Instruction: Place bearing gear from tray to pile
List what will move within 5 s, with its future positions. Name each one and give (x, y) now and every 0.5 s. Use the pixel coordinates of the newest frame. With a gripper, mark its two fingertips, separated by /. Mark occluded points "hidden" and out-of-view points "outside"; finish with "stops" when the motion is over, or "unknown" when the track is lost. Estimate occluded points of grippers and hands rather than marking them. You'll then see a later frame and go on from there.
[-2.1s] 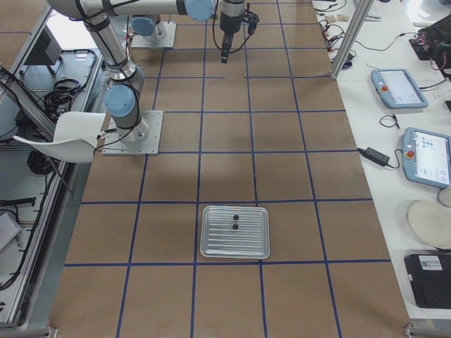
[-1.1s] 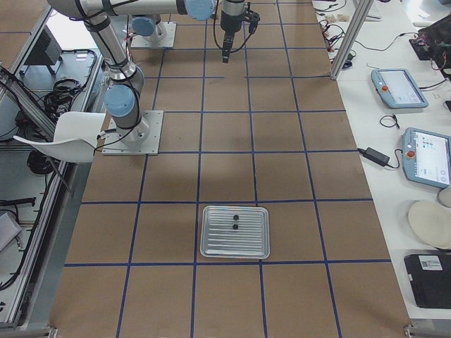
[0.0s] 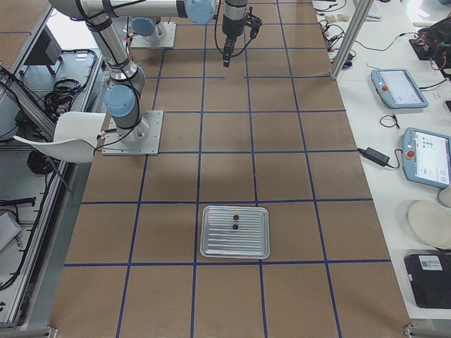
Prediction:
robot's right gripper: (230, 53)/(226, 66) (236, 71)/(228, 85) (238, 98)/(230, 115) (242, 137)/(236, 156) (245, 170)/(240, 190) (243, 194)/(240, 209) (240, 206)/(238, 217) (240, 211)/(237, 222) (239, 211)/(236, 223) stops

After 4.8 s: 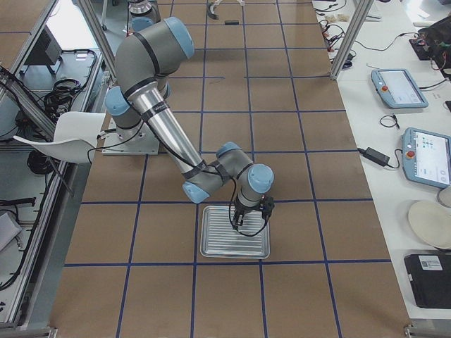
robot's right gripper: (237, 213)/(235, 223) (236, 215)/(235, 221) (236, 215)/(235, 220) (240, 200)/(239, 205) (258, 159)/(258, 164) (264, 107)/(263, 110) (250, 74)/(249, 76) (239, 59)/(237, 62) (236, 60)/(234, 63) (240, 57)/(235, 65) (257, 65)/(249, 76)

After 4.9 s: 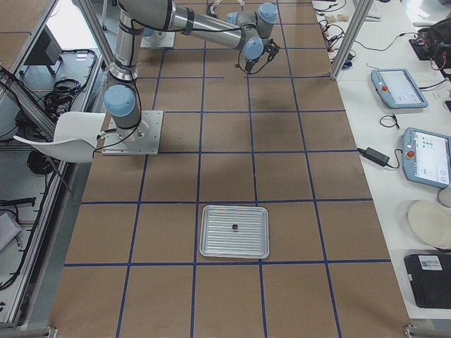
robot's left gripper: outside outside outside (235, 14)/(236, 23) (239, 40)/(241, 50) (236, 54)/(237, 64) (236, 60)/(238, 69) (237, 64)/(238, 69) (239, 59)/(239, 62) (244, 35)/(245, 39) (241, 13)/(241, 16)
robot's right gripper: (255, 62)/(247, 73) (263, 97)/(256, 111) (259, 133)/(249, 148) (249, 155)/(238, 172) (239, 182)/(230, 202) (241, 209)/(233, 229) (240, 216)/(234, 232) (239, 219)/(234, 230) (239, 220)/(235, 232) (237, 224)/(236, 228) (238, 223)/(237, 228)

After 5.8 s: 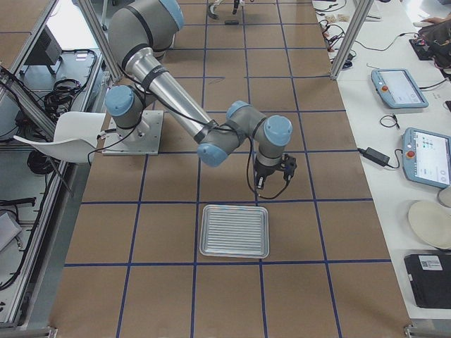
robot's left gripper: (234, 9)/(234, 13) (238, 1)/(237, 9) outside outside outside outside (230, 9)/(233, 20) (231, 39)/(234, 50) (230, 56)/(233, 67) (229, 62)/(231, 71) (231, 66)/(231, 69)
robot's right gripper: (259, 180)/(258, 185) (266, 130)/(265, 134) (253, 85)/(252, 87) (236, 62)/(234, 65) (231, 65)/(229, 67) (237, 58)/(231, 68) (256, 63)/(250, 76) (257, 69)/(253, 84) (247, 57)/(244, 73) (242, 56)/(239, 71) (239, 58)/(237, 73)

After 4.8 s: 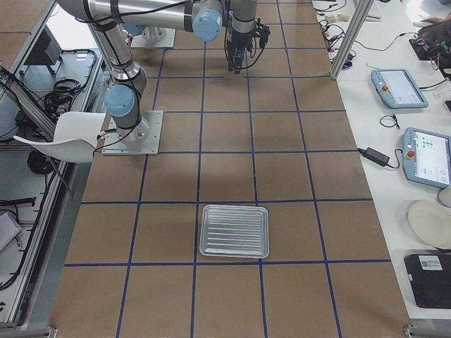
robot's left gripper: (230, 66)/(231, 70) (233, 63)/(233, 65) (236, 42)/(236, 45) (236, 22)/(236, 24) (234, 11)/(234, 13) (234, 11)/(234, 13) (233, 11)/(234, 15) outside/(239, 7) outside outside outside

